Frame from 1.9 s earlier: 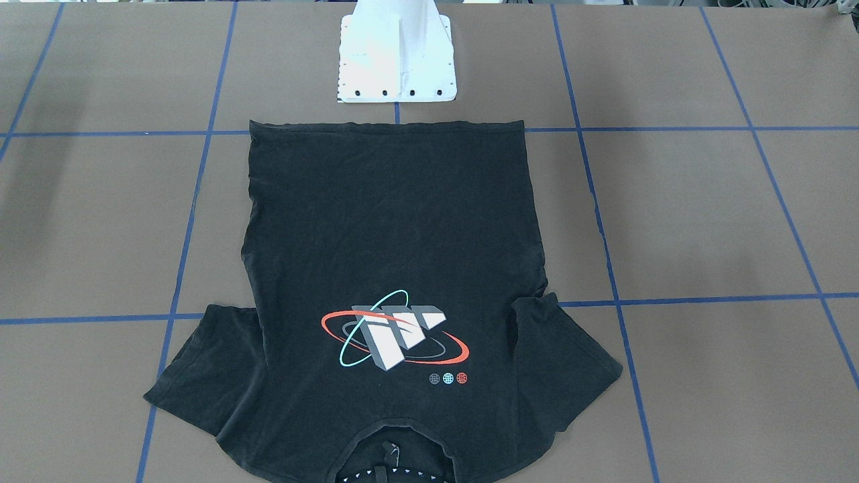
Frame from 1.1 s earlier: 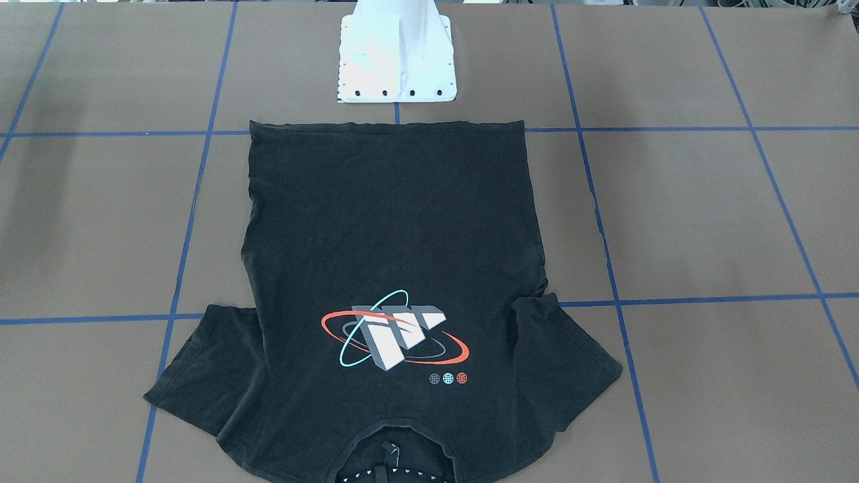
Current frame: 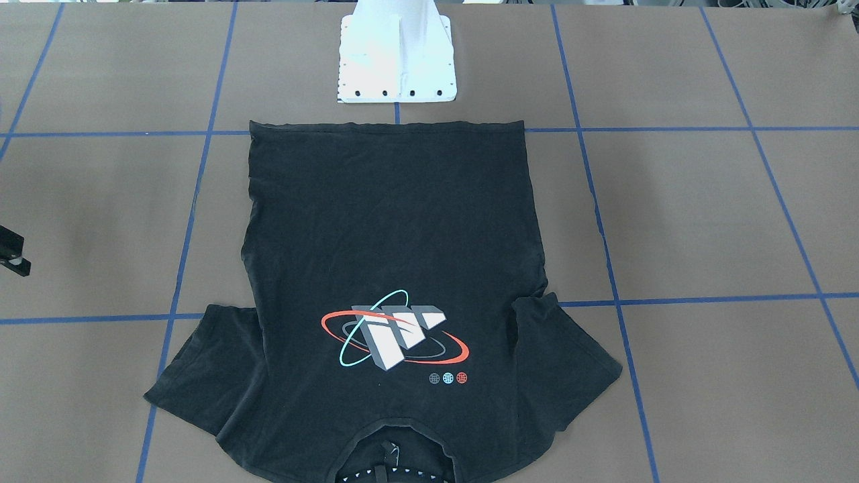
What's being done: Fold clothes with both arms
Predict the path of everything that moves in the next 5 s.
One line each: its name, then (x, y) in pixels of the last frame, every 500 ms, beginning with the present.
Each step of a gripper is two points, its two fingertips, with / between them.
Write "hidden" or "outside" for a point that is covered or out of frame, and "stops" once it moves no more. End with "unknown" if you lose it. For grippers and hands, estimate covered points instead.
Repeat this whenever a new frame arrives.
robot's left gripper: outside outside/(848, 287) (797, 309)/(744, 290) (781, 309)/(730, 289) stops
robot's right gripper: (27, 271)/outside (103, 353)/(39, 367) (160, 405)/(103, 417) (172, 408)/(121, 420) (172, 402)/(135, 412) (168, 400)/(138, 409) (161, 400)/(151, 403) (169, 400)/(169, 400) (238, 406)/(237, 406) (318, 393)/(317, 393) (344, 383)/(344, 383)

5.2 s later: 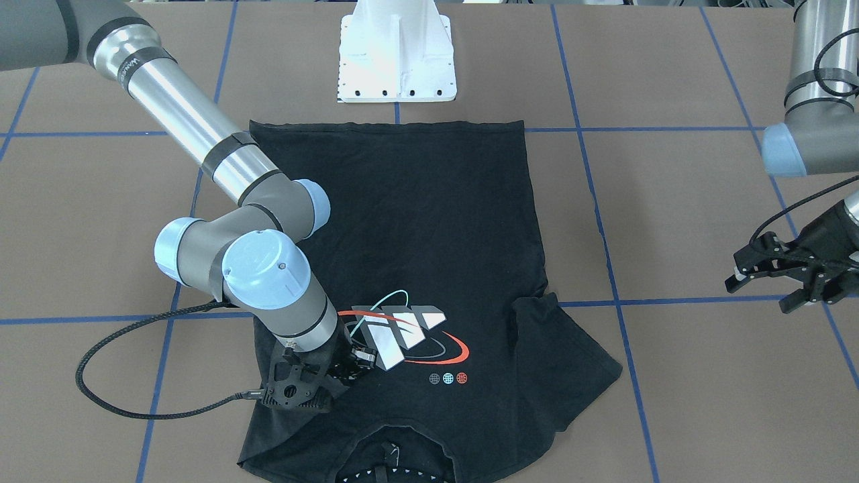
robot's left gripper: (780, 309)/(728, 289) (780, 309)/(729, 290) (756, 314)/(705, 296) (703, 342)/(653, 336) (670, 363)/(621, 360) (649, 377)/(606, 379) (636, 384)/(604, 386) (628, 382)/(605, 383) (630, 379)/(607, 380) (631, 377)/(609, 377) (623, 372)/(606, 372)
robot's right gripper: (351, 381)/(350, 381) (374, 380)/(355, 379) (371, 386)/(319, 383) (300, 387)/(242, 390) (178, 361)/(118, 373) (137, 352)/(77, 366) stops

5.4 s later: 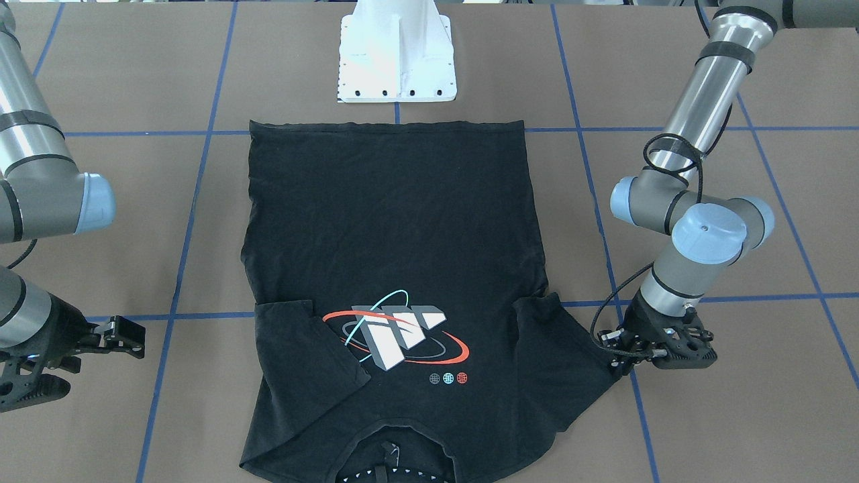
robot's left gripper: (621, 371)/(608, 371) (609, 368)/(608, 368) (589, 359)/(588, 359) (519, 346)/(518, 347) (461, 345)/(460, 345) (464, 347)/(453, 350) (505, 323)/(456, 326) (554, 250)/(509, 245) (561, 198)/(519, 191) (538, 142)/(500, 136) (531, 125)/(494, 121)
robot's right gripper: (141, 353)/(82, 367) (142, 353)/(83, 367) (143, 353)/(84, 367) (143, 353)/(84, 366) (144, 353)/(85, 367) (146, 353)/(87, 366) (180, 344)/(123, 355) (235, 268)/(185, 275) (271, 159)/(226, 165) (281, 106)/(237, 108) (284, 99)/(241, 101)

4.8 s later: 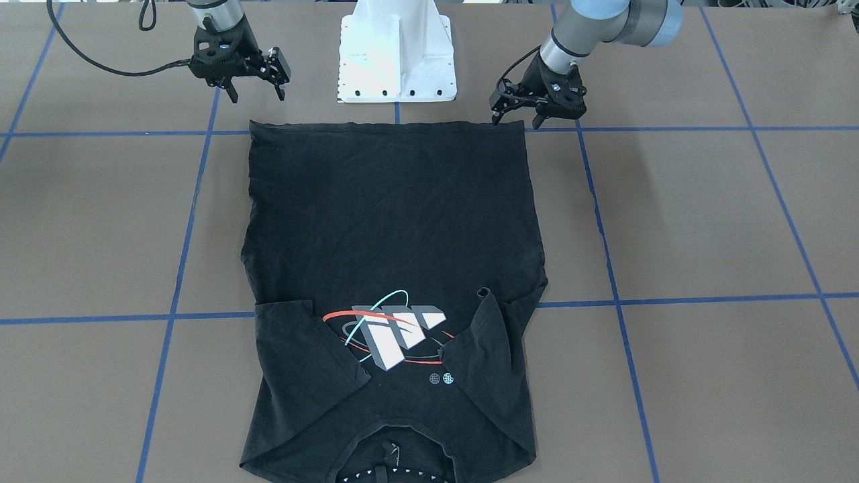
robot's left gripper: (532, 129)/(495, 125) (530, 123)/(494, 119) (531, 122)/(494, 119) (529, 123)/(495, 120) (520, 124)/(500, 123) (520, 125)/(502, 123) (520, 126)/(506, 125) (513, 126)/(512, 125) stops
robot's right gripper: (282, 100)/(239, 102) (284, 99)/(241, 102) (286, 106)/(244, 110) (281, 119)/(241, 124) (276, 119)/(236, 124) (276, 119)/(237, 124) (277, 119)/(237, 124) (276, 119)/(236, 124) (265, 123)/(224, 126) (264, 122)/(235, 124) (263, 121)/(246, 122)

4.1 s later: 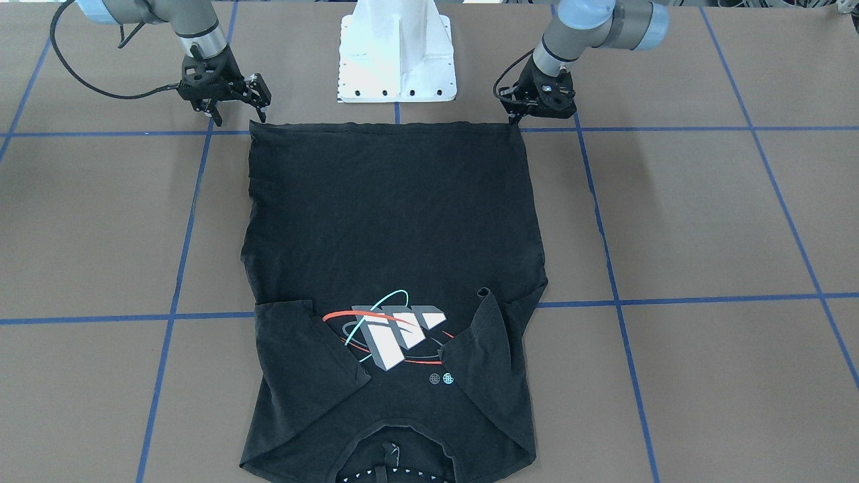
robot's left gripper: (511, 125)/(511, 125) (510, 124)/(510, 124) (511, 125)/(510, 125) (509, 124)/(508, 124) (509, 125)/(508, 124) (509, 125)/(508, 124) (509, 124)/(508, 124) (508, 124)/(508, 124) (508, 124)/(507, 124) (507, 123)/(507, 123) (504, 106)/(503, 106)
robot's right gripper: (264, 123)/(224, 126) (264, 121)/(238, 123) (260, 120)/(251, 121) (260, 118)/(252, 119) (268, 119)/(237, 121) (265, 124)/(237, 126) (265, 126)/(247, 127) (265, 126)/(254, 127) (264, 127)/(254, 128) (259, 128)/(259, 128) (262, 118)/(262, 118)

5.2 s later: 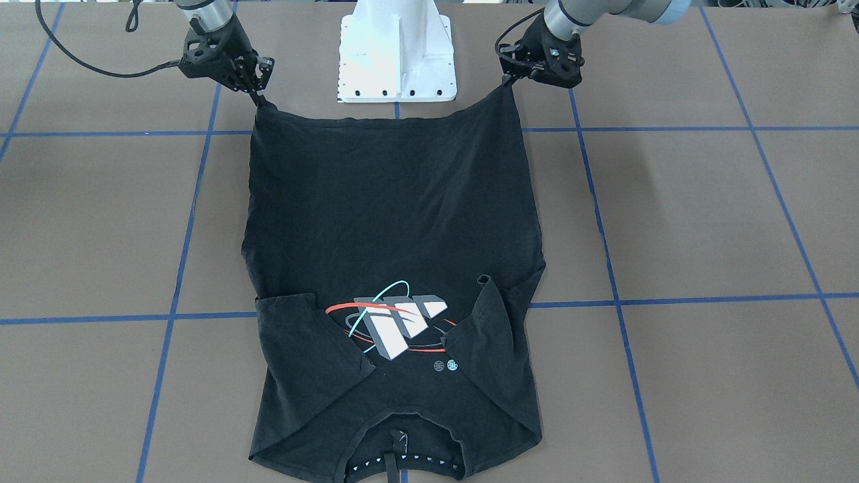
black printed T-shirt: (395, 291) (397, 237) (399, 189) (400, 219) (401, 247) (401, 254) (400, 263) (400, 273) (398, 275) stops
robot's left gripper: (505, 84)/(504, 84) (514, 23)/(513, 22) (515, 4)/(514, 4) (540, 90)/(539, 90) (544, 160)/(544, 160) (548, 192)/(547, 192) (547, 265)/(547, 265) (553, 313)/(553, 313) (547, 325)/(546, 325) (550, 329)/(549, 329) (557, 333)/(557, 333)
robot's right gripper: (263, 105)/(263, 105) (265, 40)/(265, 40) outside (269, 51)/(269, 51) (265, 113)/(264, 113) (248, 154)/(248, 154) (246, 236)/(245, 236) (247, 297)/(247, 297) (232, 320)/(232, 320) (224, 324)/(224, 324) (220, 326)/(219, 326)

